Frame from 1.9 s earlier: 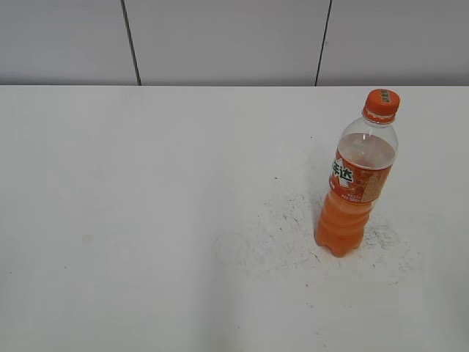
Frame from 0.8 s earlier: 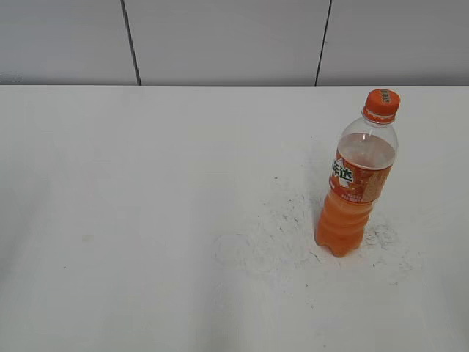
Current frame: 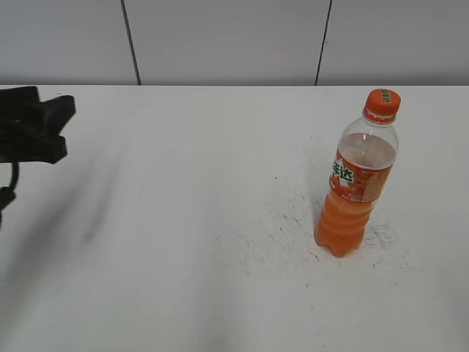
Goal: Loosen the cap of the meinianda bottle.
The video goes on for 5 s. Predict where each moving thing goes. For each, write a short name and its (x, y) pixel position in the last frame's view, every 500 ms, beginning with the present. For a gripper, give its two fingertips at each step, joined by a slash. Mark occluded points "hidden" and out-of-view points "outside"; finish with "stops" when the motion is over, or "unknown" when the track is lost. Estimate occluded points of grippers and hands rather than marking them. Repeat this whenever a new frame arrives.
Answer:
robot's left gripper: (45, 87)/(77, 96) (191, 133)/(207, 150) (261, 165)/(264, 190) (266, 165)/(275, 198) (320, 196)/(325, 236) (337, 192)/(342, 230) (354, 195)/(362, 234) (358, 209)/(367, 248) (379, 210)/(390, 250) (377, 213)/(388, 246) (378, 213)/(388, 245)

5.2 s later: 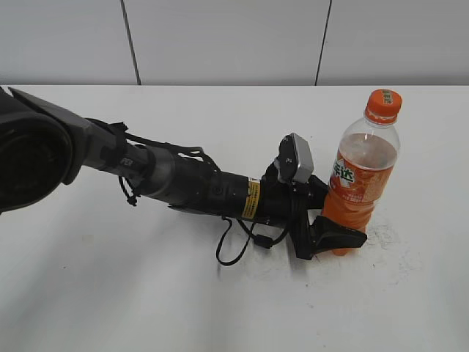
robot's right gripper: outside outside outside (436, 41)/outside (370, 50)/(412, 51) (371, 103)/(412, 100) (362, 107)/(403, 107) (371, 108)/(392, 107) (378, 115)/(385, 101) (368, 116)/(397, 99) (372, 107)/(393, 106)

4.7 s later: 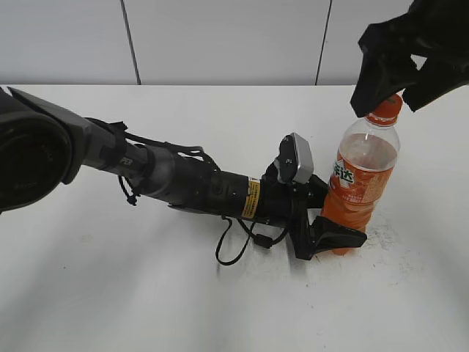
orange bottle cap: (384, 104) (385, 104) (385, 103) (385, 103) (385, 103) (385, 102) (388, 98) (412, 72) hidden hidden (429, 239)
robot's right gripper: (360, 108)/(404, 104) (374, 110)/(392, 105) (383, 115)/(388, 99) (362, 105)/(399, 93) (368, 109)/(403, 106) (374, 110)/(394, 106) (382, 113)/(390, 99) (408, 85)/(420, 72) outside outside (444, 242)/(465, 243)

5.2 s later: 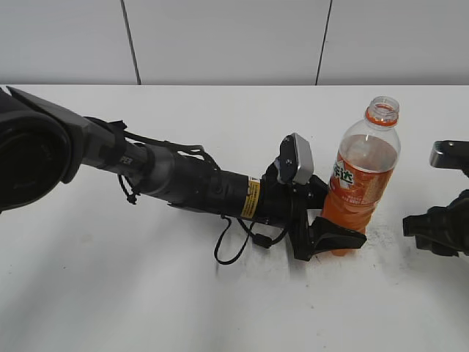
orange bottle cap: (429, 239) (420, 251) stops
robot's left gripper: (379, 216)/(387, 250) (379, 216)/(387, 250) (378, 215)/(387, 251) (363, 221)/(371, 262) (351, 228)/(356, 269) (336, 185)/(347, 220) (263, 154)/(282, 189) (172, 129)/(207, 156) (49, 151)/(96, 178) outside outside
robot's right gripper: (427, 244)/(448, 246) (416, 252)/(437, 254) (412, 249)/(447, 254) (422, 232)/(459, 238) (423, 233)/(460, 239) (424, 231)/(461, 237) (446, 232)/outside outside outside outside outside

